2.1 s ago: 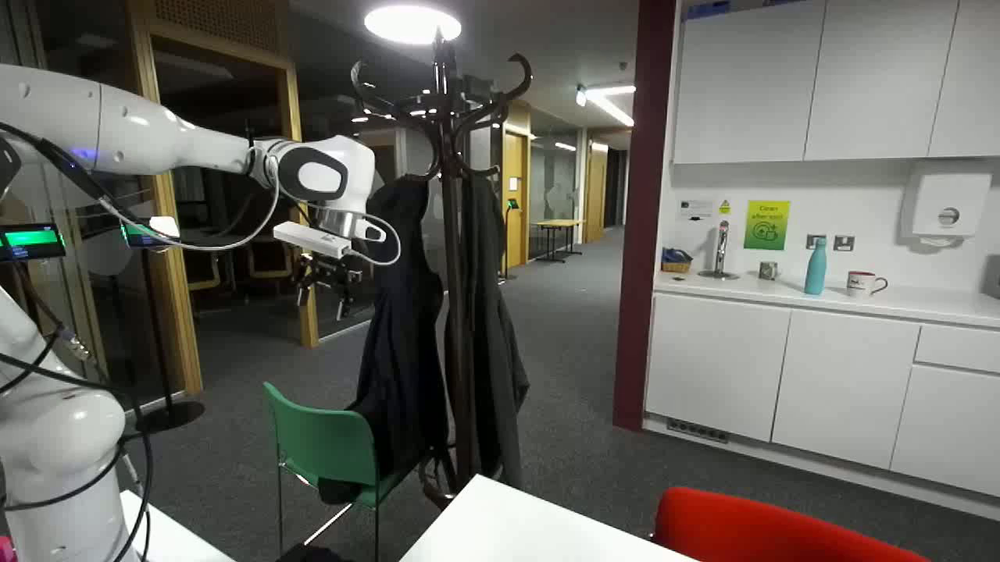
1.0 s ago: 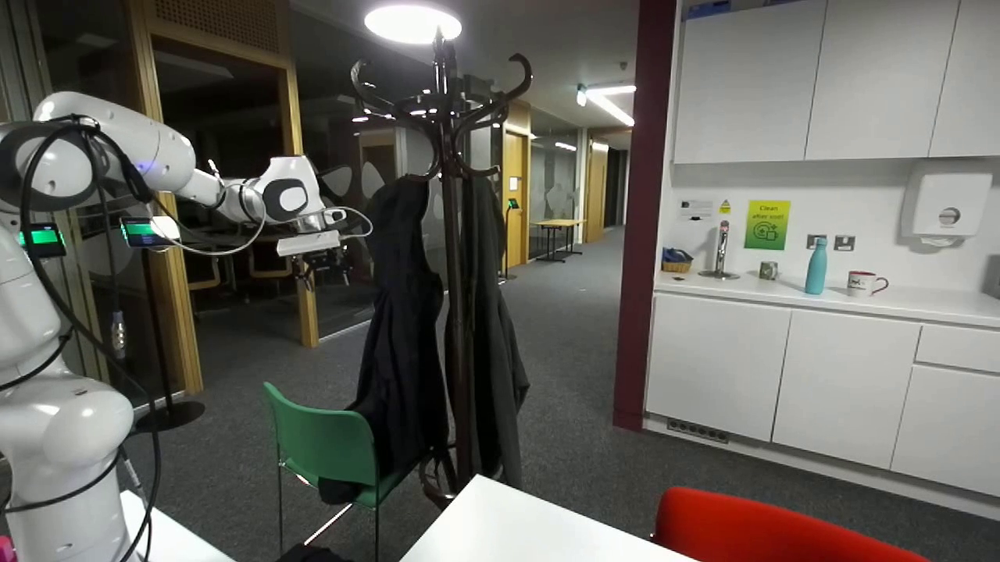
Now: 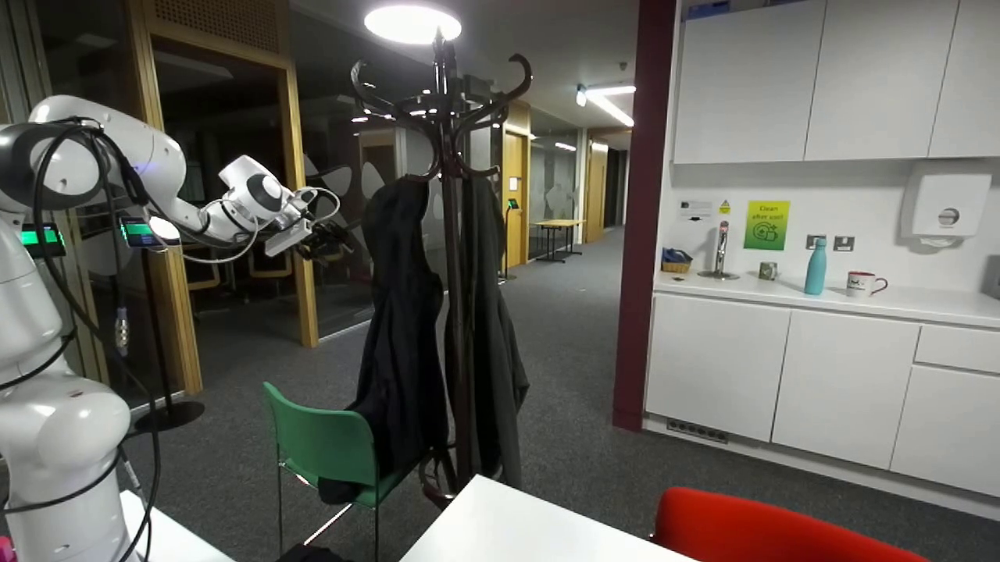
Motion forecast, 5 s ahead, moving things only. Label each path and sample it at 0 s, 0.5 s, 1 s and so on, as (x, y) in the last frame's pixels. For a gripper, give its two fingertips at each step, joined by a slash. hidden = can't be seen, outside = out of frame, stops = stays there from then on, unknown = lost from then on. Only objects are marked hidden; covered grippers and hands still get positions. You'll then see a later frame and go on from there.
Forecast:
gripper: (353, 250)/(330, 263) (362, 241)/(344, 257) (365, 240)/(350, 254) (375, 230)/(368, 242) (377, 231)/(372, 239) (367, 215)/(362, 222) (363, 208)/(360, 215) (370, 212)/(369, 220) (378, 217)/(377, 224) (383, 217)/(382, 221) (381, 211)/(381, 211)

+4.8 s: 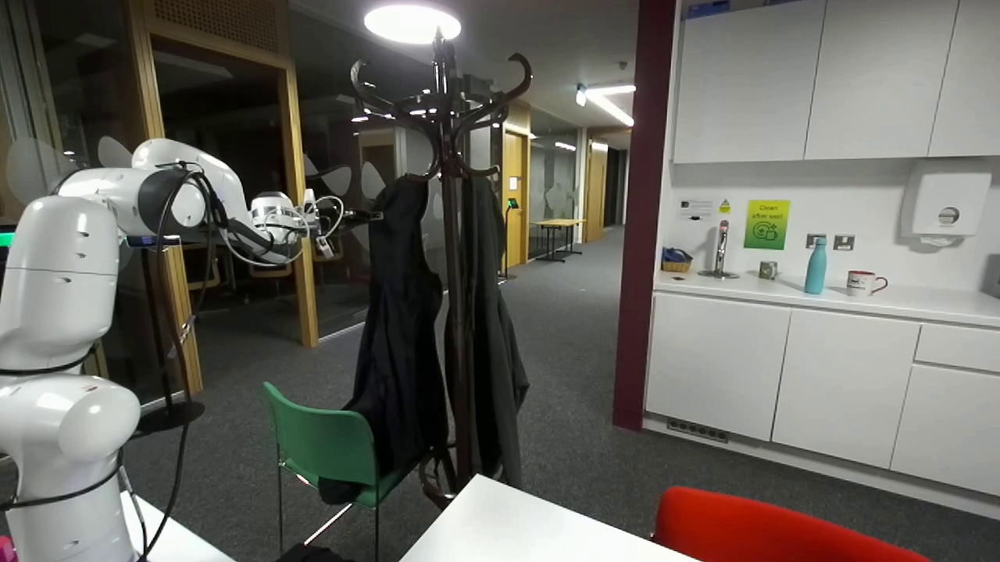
black jacket: (398, 347) (392, 345) (384, 343) (375, 345) (368, 347) (359, 348) (352, 349) (345, 351) (336, 351) (327, 345) (320, 338)
gripper: (383, 215)/(383, 216) (376, 203)/(376, 203) (356, 192)/(356, 192) (341, 190)/(341, 190) (329, 196)/(329, 196) (310, 196)/(310, 196) (300, 196)/(299, 196) (290, 201)/(289, 201) (274, 204)/(274, 204) (265, 194)/(264, 194) (267, 179)/(267, 178)

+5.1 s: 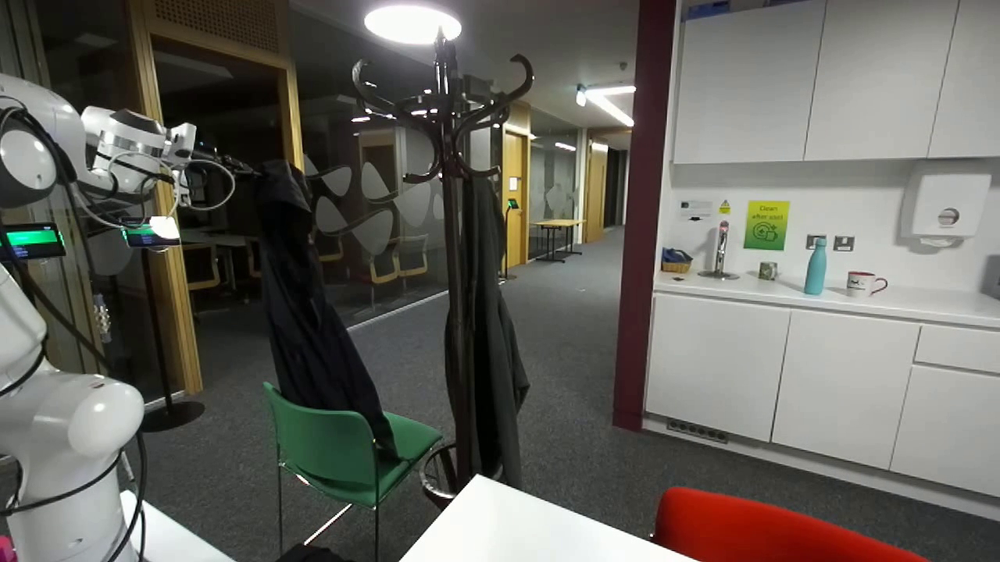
black jacket: (319, 336) (321, 363) (335, 424) (341, 461) (344, 471) stops
gripper: (268, 178)/(268, 177) (270, 172)/(266, 166) (267, 170)/(260, 157) (269, 169)/(261, 157) (271, 179)/(261, 167) (282, 197)/(269, 187) (302, 210)/(285, 212) (320, 209)/(299, 221) (340, 194)/(321, 214) (340, 195)/(320, 215) (329, 185)/(316, 205)

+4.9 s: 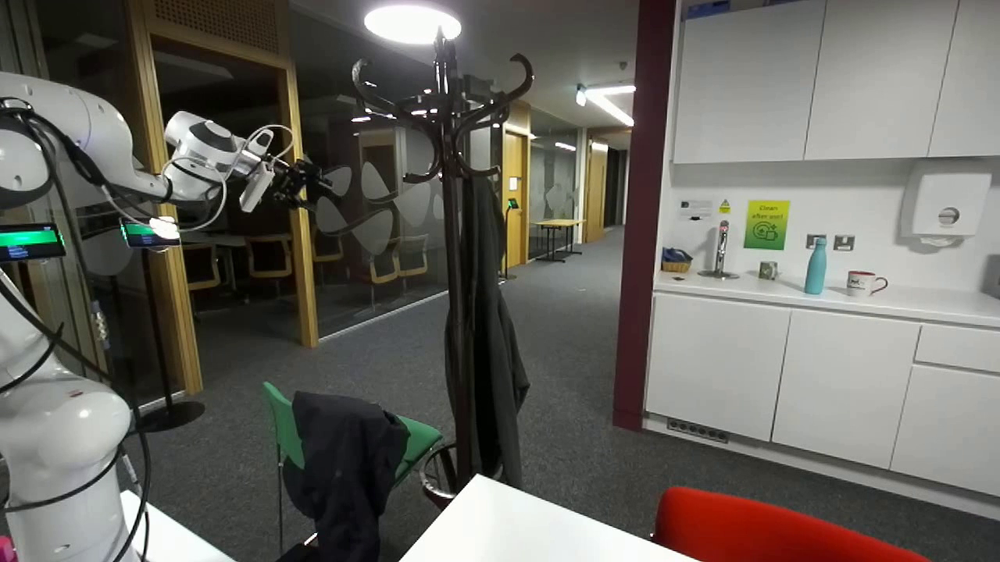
gripper: (334, 187)/(318, 208) (316, 184)/(309, 205) (327, 171)/(324, 195) (350, 159)/(350, 184) (373, 166)/(370, 184) (379, 174)/(373, 188) (385, 166)/(381, 179) (399, 166)/(396, 177) (400, 165)/(396, 175) (405, 162)/(401, 172) (410, 168)/(405, 178)

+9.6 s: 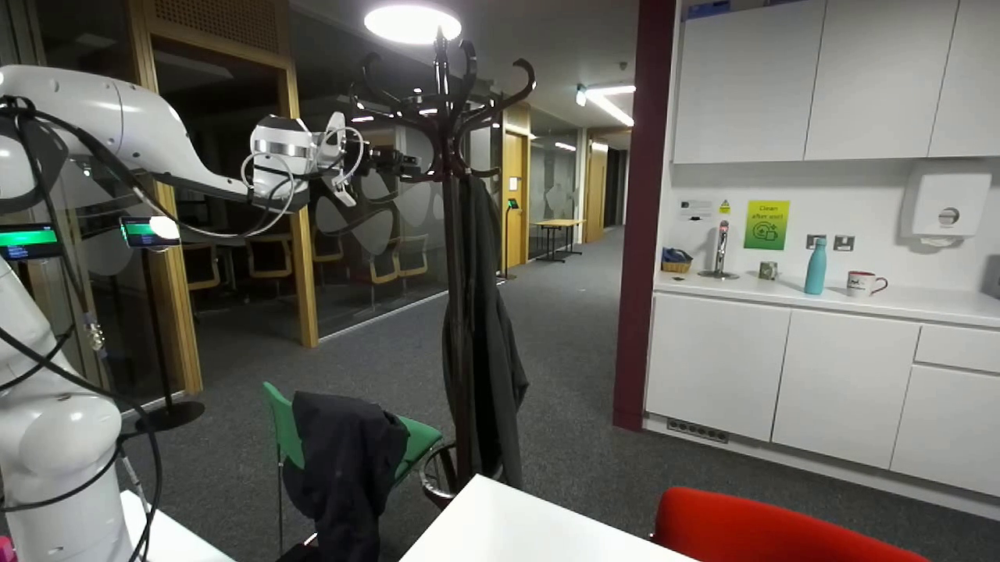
grey coat: (483, 343) (483, 343) (483, 343) (483, 343) (483, 343) (483, 343) (482, 344) (479, 345) (473, 346) (465, 348) (462, 348)
gripper: (421, 161)/(420, 171) (407, 157)/(406, 166) (404, 165)/(402, 174) (409, 172)/(406, 181) (414, 168)/(411, 178) (419, 167)/(415, 177) (425, 166)/(422, 176) (430, 166)/(427, 176) (439, 168)/(437, 178) (451, 170)/(451, 180) (446, 162)/(445, 173)

